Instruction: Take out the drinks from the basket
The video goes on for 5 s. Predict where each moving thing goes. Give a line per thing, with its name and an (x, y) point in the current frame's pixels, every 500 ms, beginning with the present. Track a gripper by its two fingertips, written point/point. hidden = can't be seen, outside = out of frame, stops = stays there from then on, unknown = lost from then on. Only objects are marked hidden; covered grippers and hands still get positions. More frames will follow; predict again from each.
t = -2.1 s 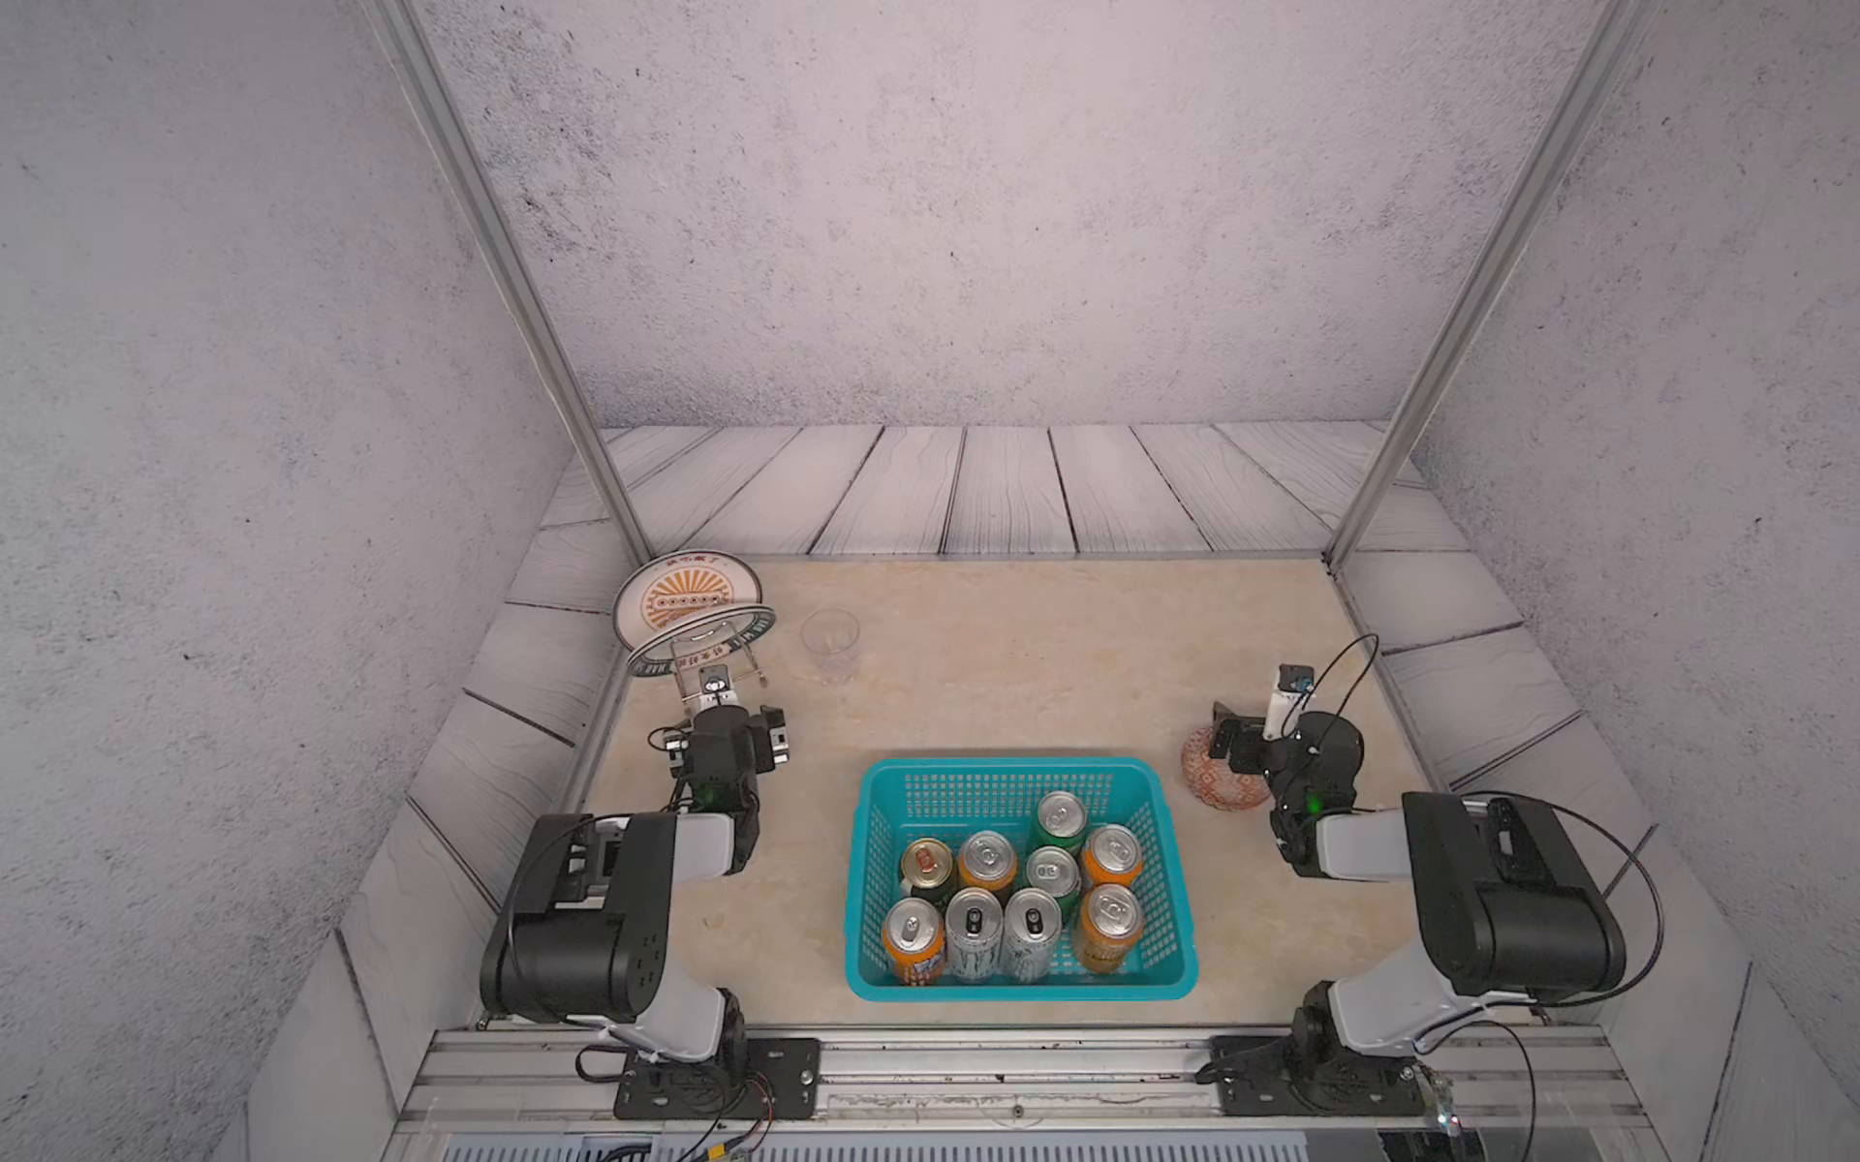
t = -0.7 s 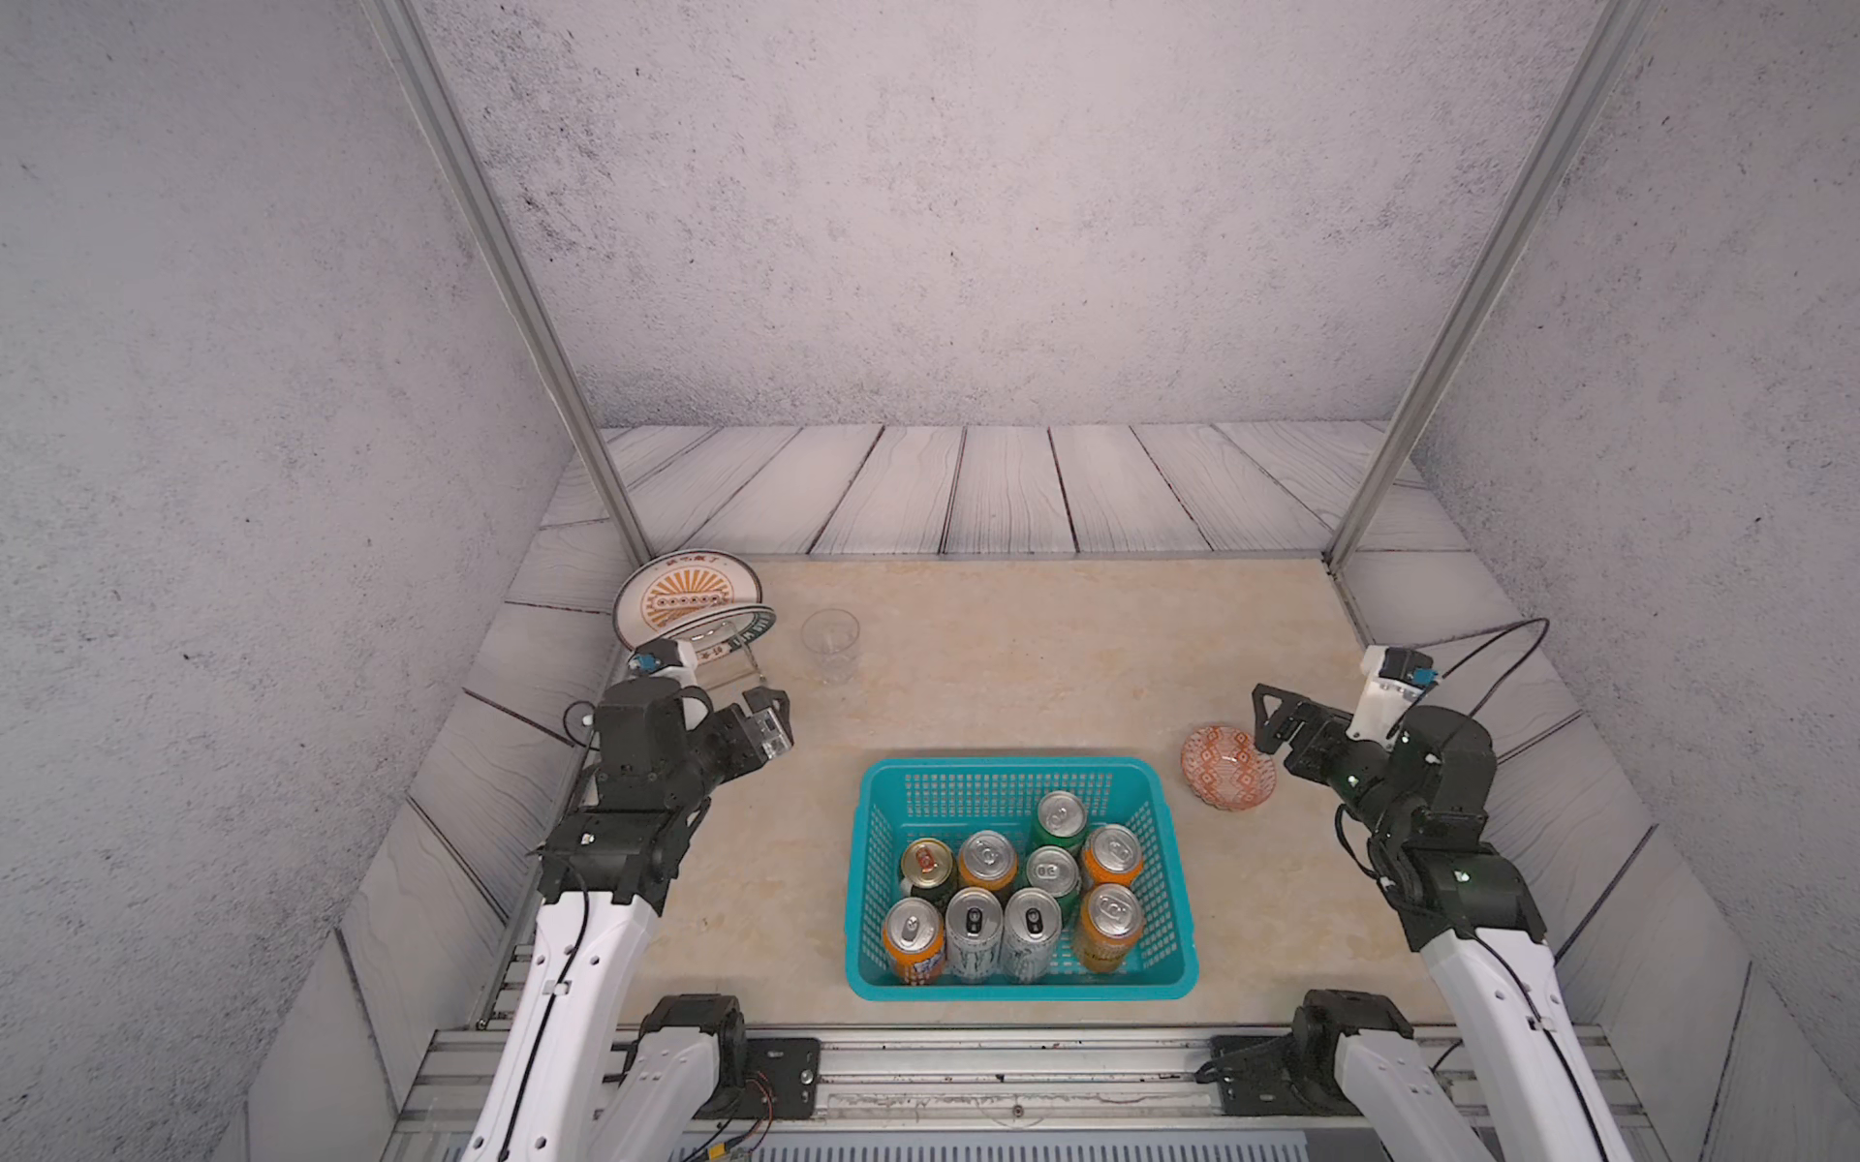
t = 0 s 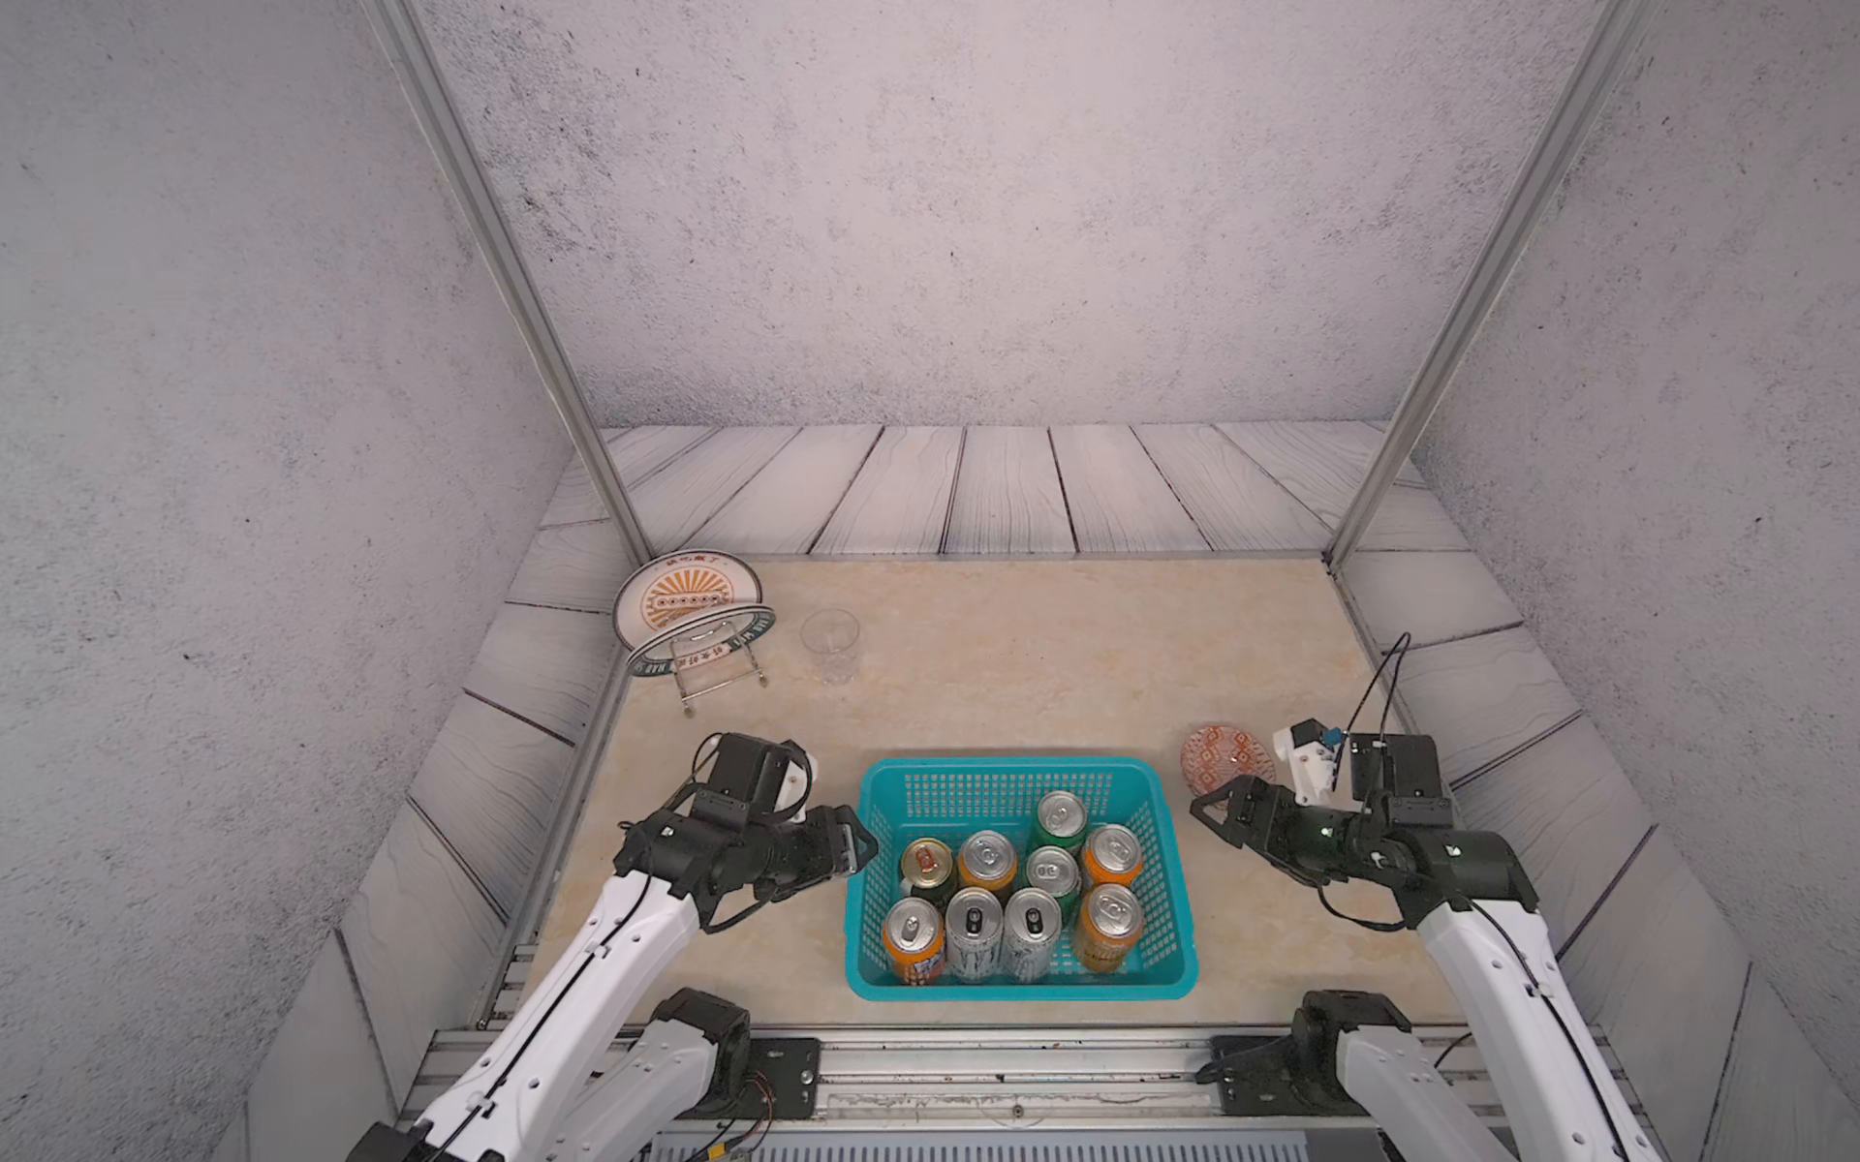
teal plastic basket: (1020, 877) (1020, 877) (1020, 877) (1021, 871) (1023, 834) (1022, 763) (1019, 709) stops
silver can: (974, 935) (974, 935) (974, 935) (975, 928) (980, 885) (982, 808) (982, 745) (979, 729) stops
silver can: (1029, 935) (1029, 935) (1029, 935) (1029, 928) (1032, 885) (1031, 808) (1028, 745) (1026, 729) stops
orange Fanta can: (915, 941) (915, 941) (915, 941) (917, 934) (922, 891) (928, 813) (930, 751) (930, 735) stops
orange can: (1107, 927) (1107, 927) (1107, 927) (1107, 921) (1106, 882) (1100, 805) (1092, 746) stops
orange can: (1110, 866) (1110, 866) (1110, 866) (1111, 860) (1111, 825) (1103, 755) (1097, 702) stops
orange can: (988, 871) (988, 871) (988, 871) (989, 866) (992, 831) (993, 763) (991, 708) stops
green Sprite can: (1049, 889) (1049, 889) (1049, 889) (1050, 883) (1051, 846) (1049, 777) (1045, 720) stops
green Sprite can: (1058, 831) (1058, 831) (1058, 831) (1058, 826) (1060, 792) (1057, 729) (1051, 676) stops
green can with gold top: (930, 877) (930, 877) (930, 877) (931, 871) (934, 834) (939, 766) (942, 711) (942, 697) (942, 697) (942, 697) hidden
robot's left gripper: (831, 867)/(877, 848) (856, 869)/(880, 859) (866, 862)/(880, 856) (868, 859)/(879, 855) (875, 819)/(886, 816) (883, 749)/(894, 746) (890, 693)/(900, 690) (884, 671)/(903, 664) (848, 656)/(895, 643) (897, 679)/(963, 708) (942, 683)/(996, 728)
robot's right gripper: (1191, 808)/(1241, 838) (1177, 845)/(1215, 874) (1150, 867)/(1177, 886) (1149, 866)/(1162, 875) (1147, 830)/(1159, 836) (1135, 753)/(1148, 758) (1125, 696)/(1137, 701) (1118, 684)/(1137, 691) (1148, 663)/(1191, 671) (1185, 711)/(1254, 722) (1208, 757)/(1285, 769)

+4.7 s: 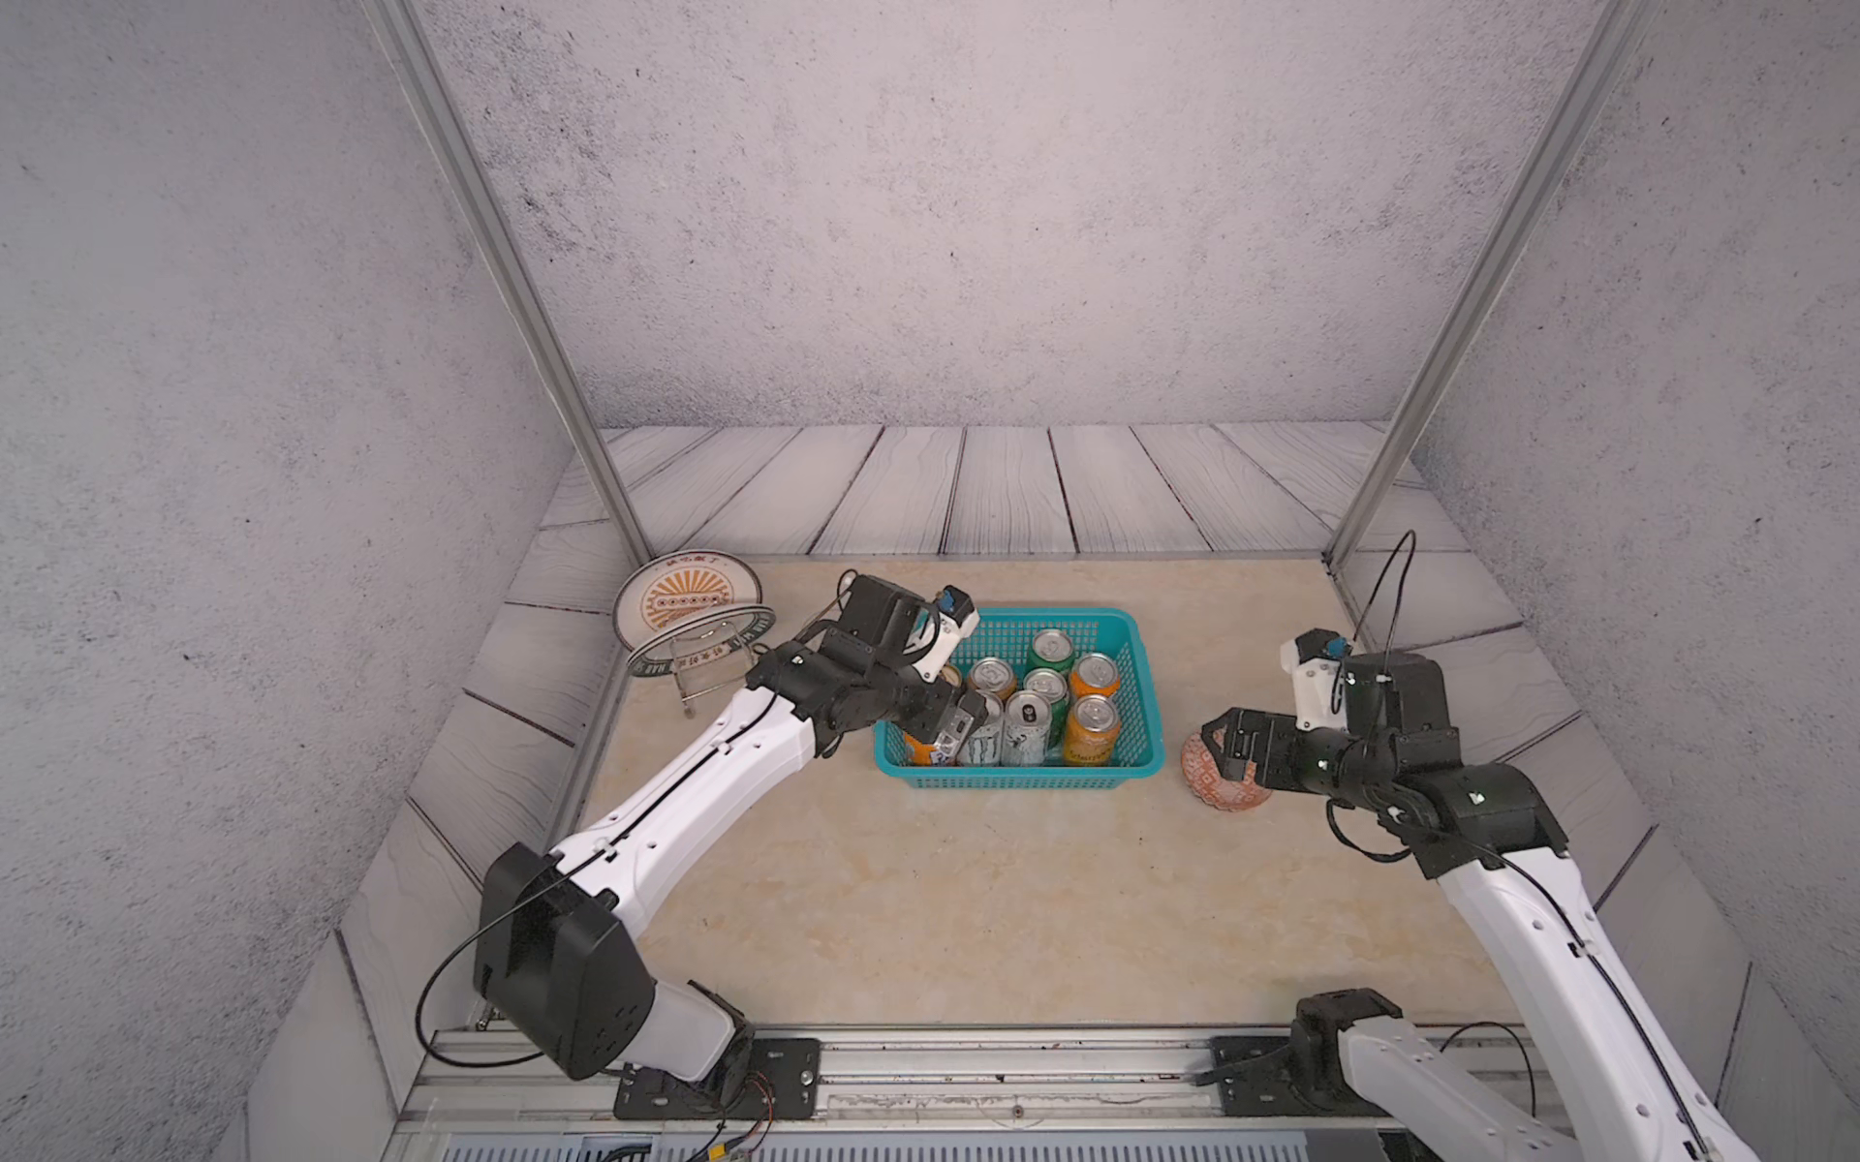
silver can: (979, 729) (979, 729) (979, 729) (979, 724) (954, 710) (900, 693) (854, 719) (828, 776) (841, 798) (849, 816) (849, 816)
robot's left gripper: (925, 678)/(986, 718) (952, 692)/(1000, 735) (973, 707)/(1006, 740) (968, 705)/(999, 736) (947, 665)/(985, 695) (890, 630)/(937, 657) (810, 669)/(864, 693) (802, 742)/(852, 760) (817, 783)/(864, 797) stops
robot's right gripper: (1202, 732)/(1277, 743) (1210, 767)/(1288, 779) stops

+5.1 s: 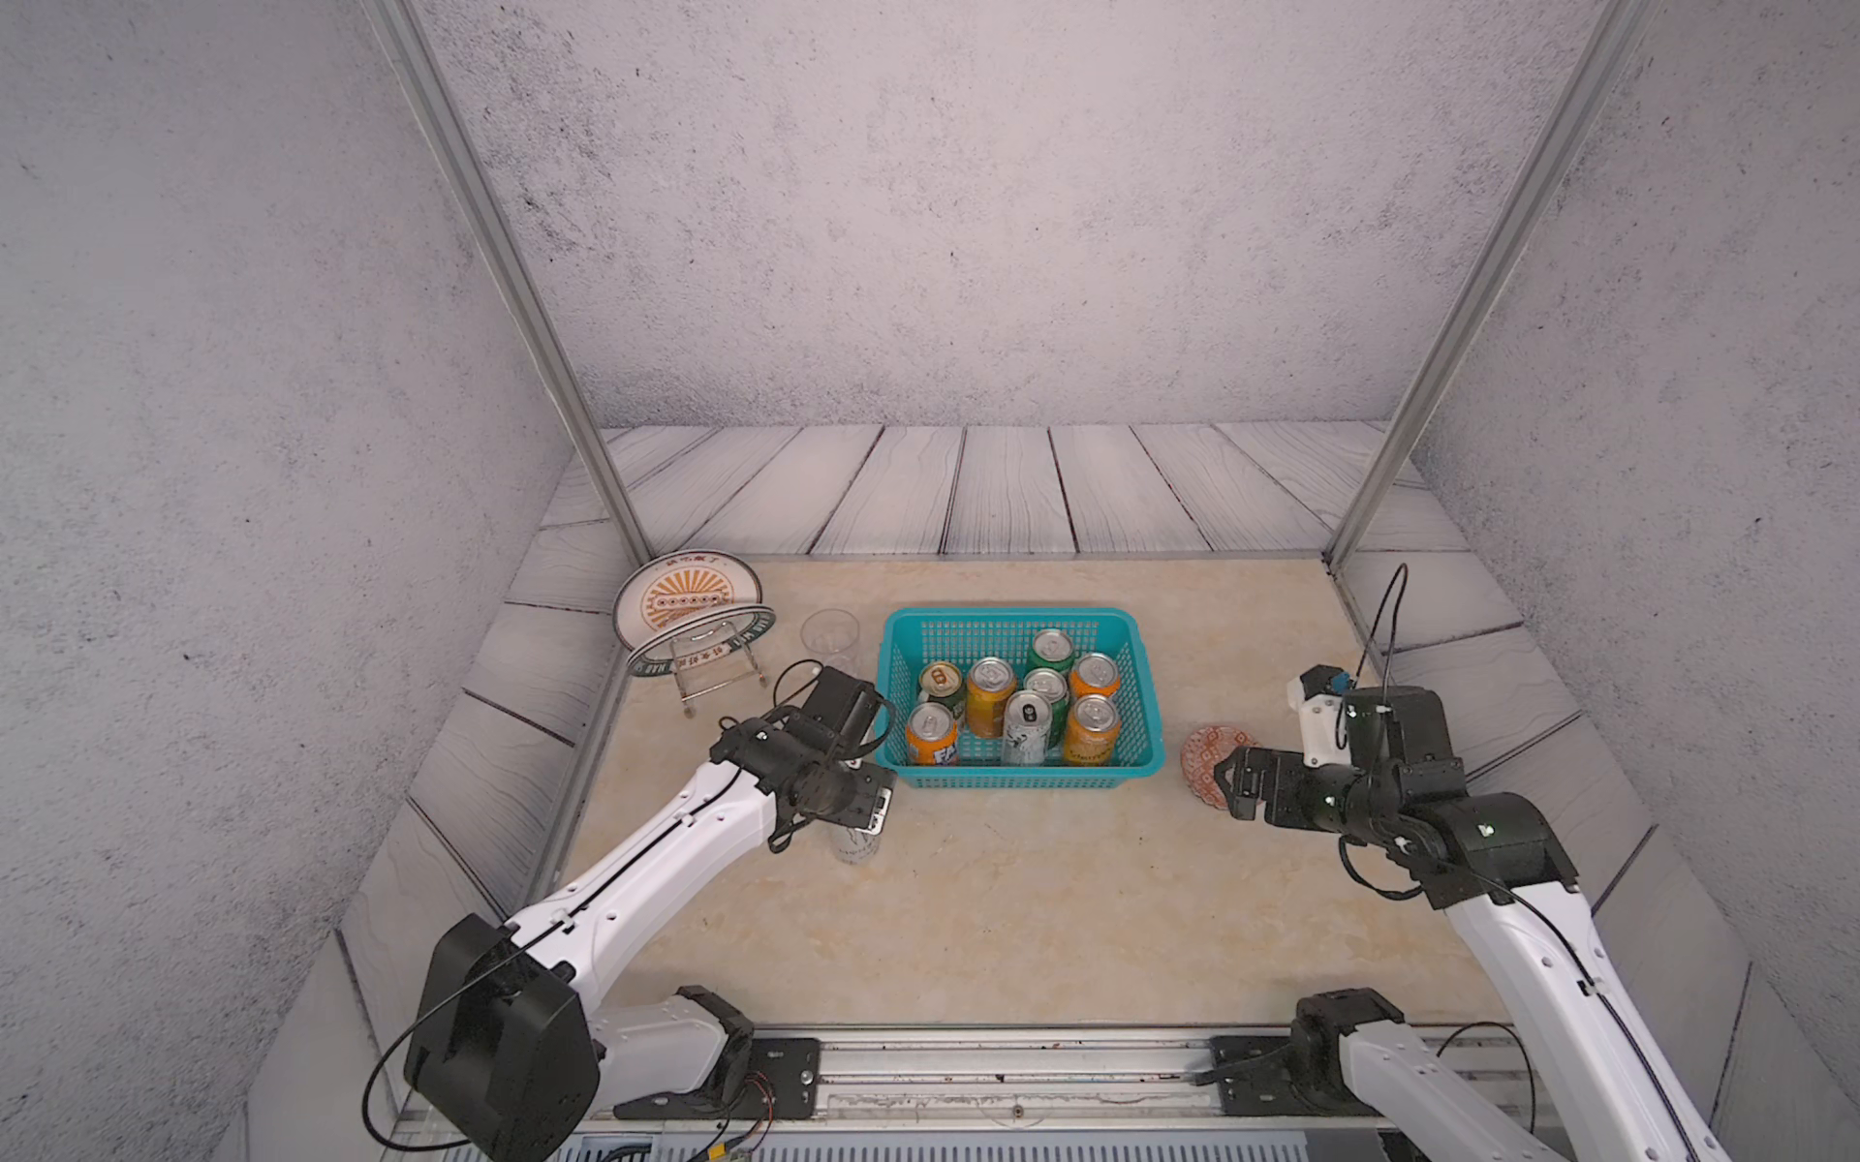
silver can: (1026, 729) (1026, 729) (1026, 729) (1026, 729) (1026, 729) (1026, 729) (1026, 729) (1026, 727) (1024, 711) (1016, 698) (978, 728)
robot's left gripper: (823, 788)/(881, 802) (816, 737)/(893, 755) (890, 680)/(968, 705) (981, 670)/(1053, 707) (1003, 686)/(1068, 727) (1007, 702)/(1067, 742) (1010, 718)/(1055, 747) (1011, 719)/(1050, 744) (1008, 686)/(1049, 712) (990, 664)/(1035, 691) (946, 687)/(992, 715)

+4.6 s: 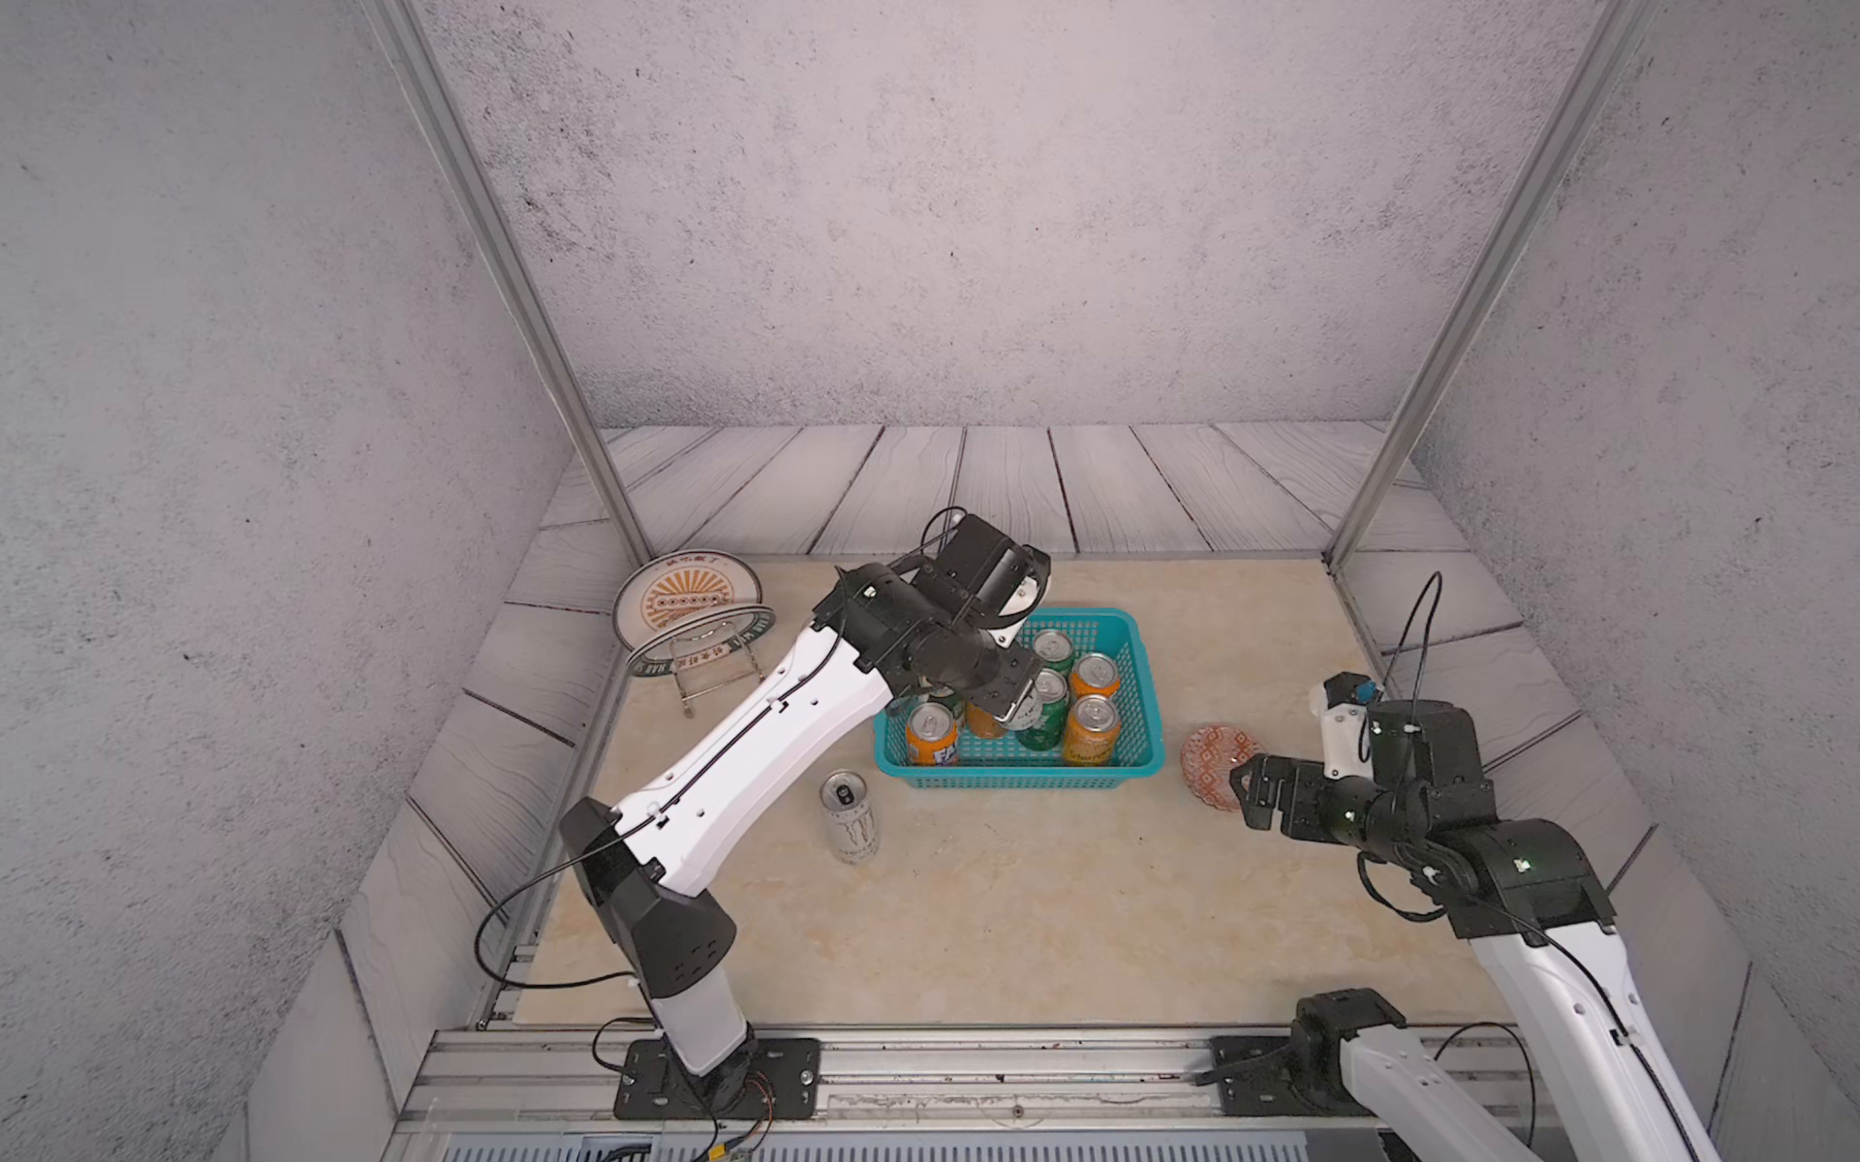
silver can: (1011, 697) (969, 736) (931, 772) (916, 792) (915, 807) stops
robot's left gripper: (984, 661)/(1030, 689) (936, 699)/(983, 728) (903, 749)/(949, 775) (898, 770)/(944, 794) (901, 786)/(944, 810) (902, 798)/(945, 821) (894, 791)/(946, 818) (889, 775)/(949, 805) (891, 709)/(967, 743) (896, 683)/(969, 715) (906, 702)/(972, 729)

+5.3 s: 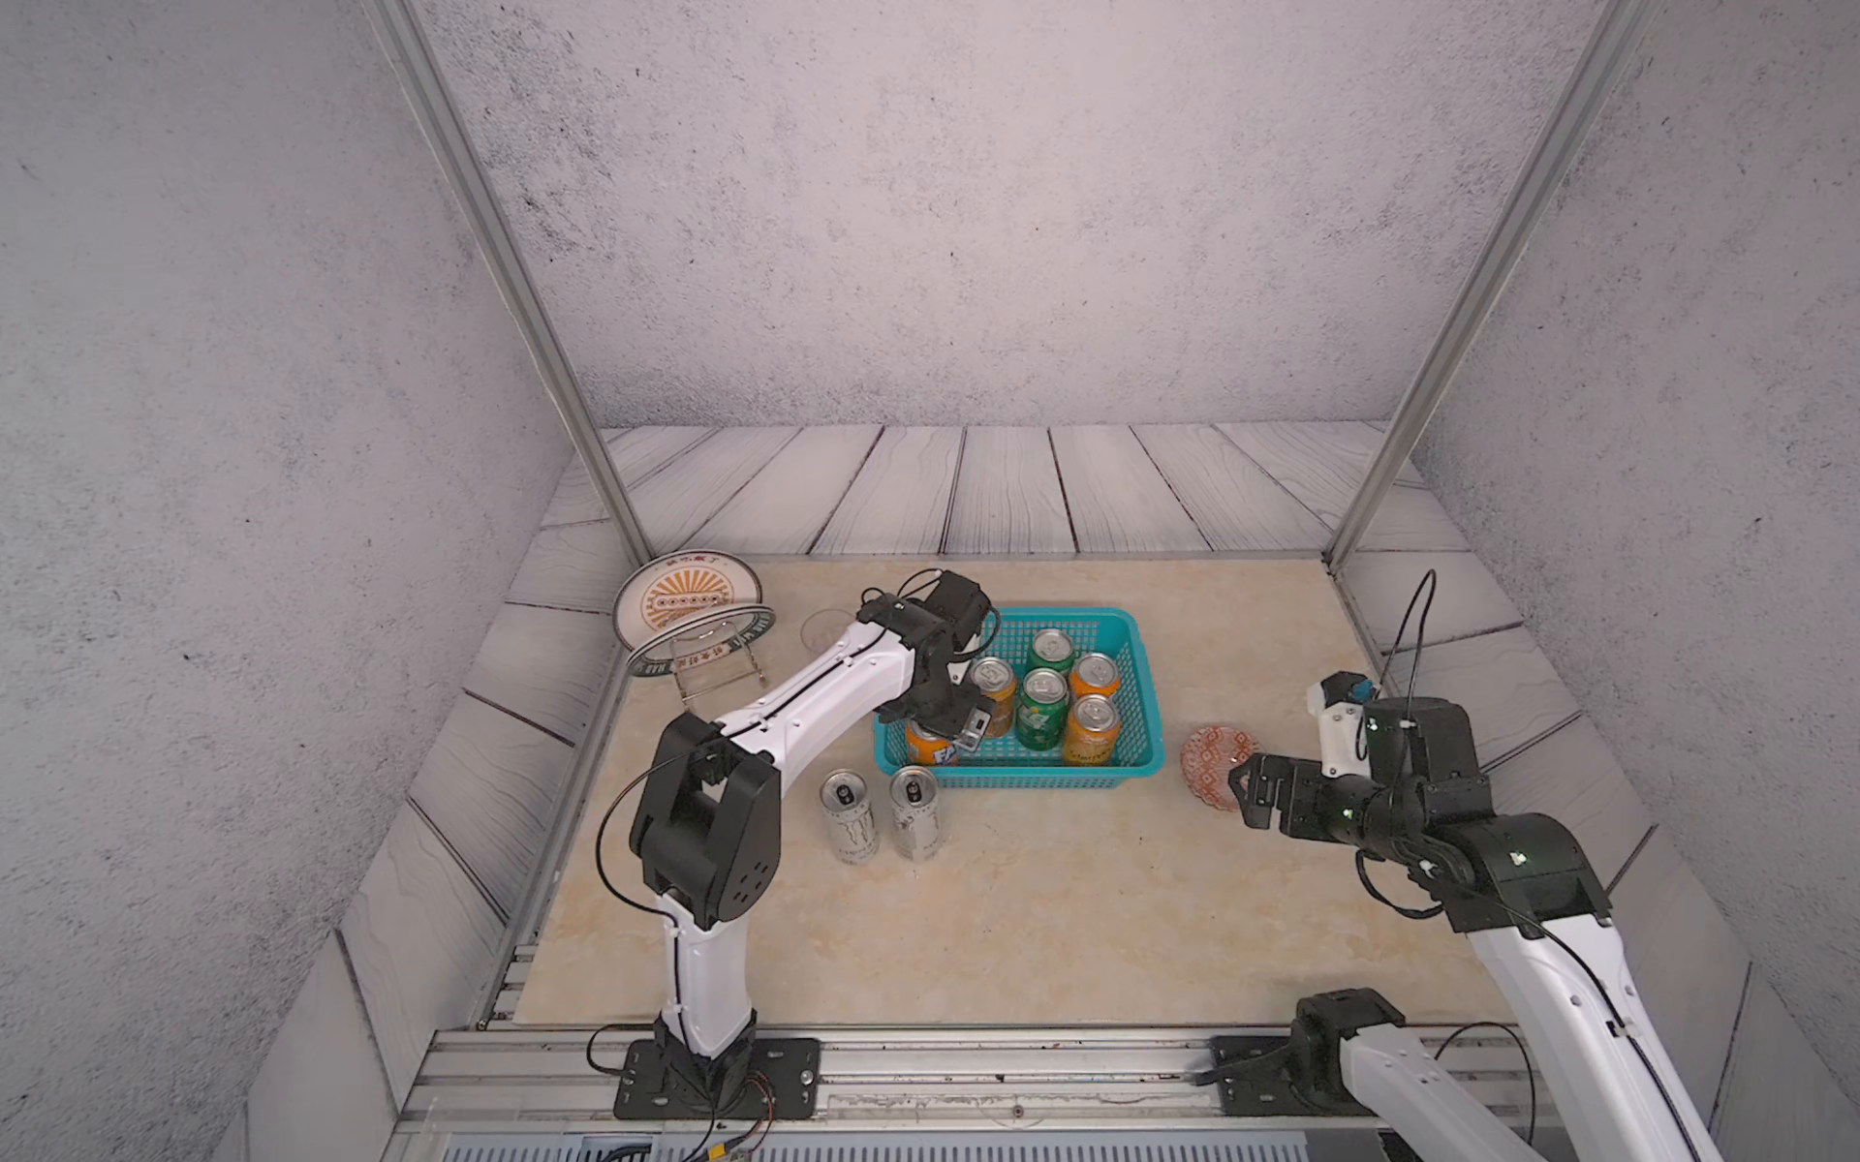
orange Fanta can: (930, 735) (930, 735) (930, 735) (930, 735) (930, 733) (937, 723) (967, 720) (1011, 755) (1014, 776) (1004, 798) (997, 813)
robot's left gripper: (910, 713)/(974, 738) (911, 724)/(970, 747) (914, 730)/(962, 750) (913, 730)/(960, 749) (909, 722)/(957, 741) (910, 704)/(961, 724) (929, 695)/(982, 718) (979, 724)/(1031, 757) (993, 746)/(1043, 782) (986, 769)/(1034, 805) (979, 784)/(1026, 820)

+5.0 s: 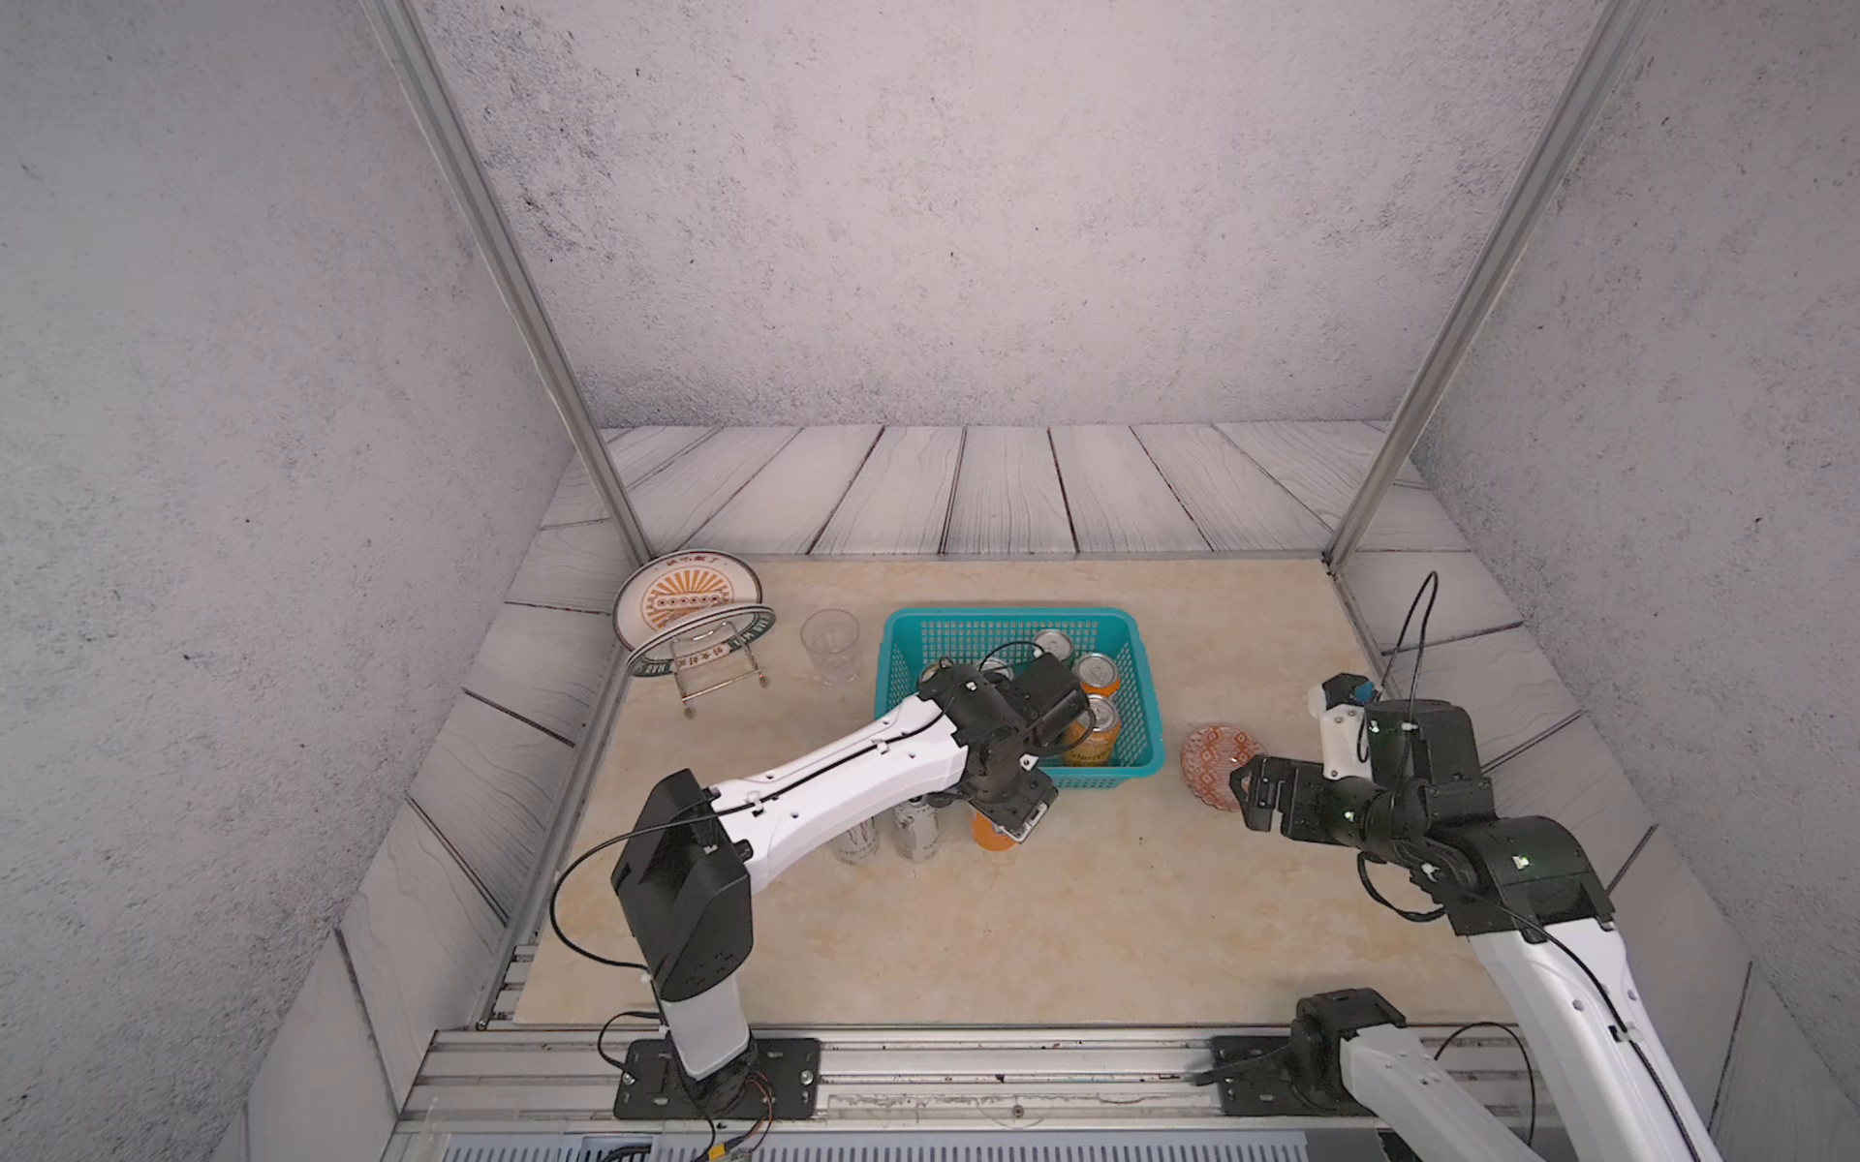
robot's left gripper: (979, 784)/(1026, 820) (981, 794)/(1026, 829) (980, 801)/(1025, 835) (983, 801)/(1027, 835) (982, 802)/(1028, 837) (978, 799)/(1030, 840) (970, 766)/(1034, 813) (935, 695)/(1007, 740) (814, 630)/(898, 655) (745, 644)/(830, 648) (725, 662)/(807, 655)
robot's right gripper: (1231, 779)/(1314, 792) (1230, 780)/(1314, 792) (1229, 783)/(1312, 795) (1229, 783)/(1312, 795) (1228, 783)/(1311, 795) (1228, 782)/(1311, 794) (1229, 785)/(1311, 797) (1229, 777)/(1312, 789) (1209, 754)/(1289, 763) (1171, 729)/(1247, 733) (1118, 716)/(1189, 711)

